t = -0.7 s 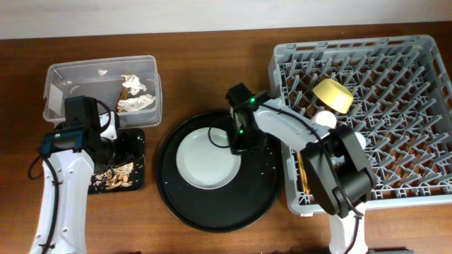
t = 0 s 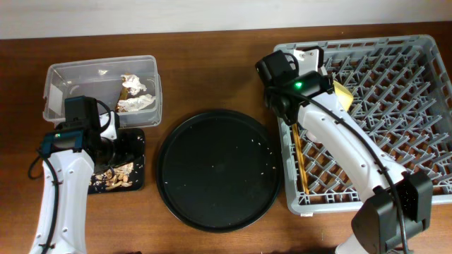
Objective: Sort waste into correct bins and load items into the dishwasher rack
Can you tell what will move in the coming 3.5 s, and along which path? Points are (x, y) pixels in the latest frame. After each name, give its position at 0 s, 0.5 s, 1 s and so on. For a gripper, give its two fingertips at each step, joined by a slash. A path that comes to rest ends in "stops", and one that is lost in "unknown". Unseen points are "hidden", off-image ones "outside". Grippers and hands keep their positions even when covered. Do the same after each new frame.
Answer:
robot's left gripper: (118, 161)/(143, 151) (118, 161)/(143, 151) (135, 174)/(169, 168) (127, 169)/(164, 170) (127, 170)/(164, 170) (127, 170)/(164, 170) (115, 169)/(154, 169) (118, 161)/(157, 162)
robot's right gripper: (328, 88)/(328, 88) (290, 118)/(315, 114) (315, 137)/(352, 137) (319, 173)/(357, 170) (312, 155)/(350, 147) (313, 155)/(350, 151) stops

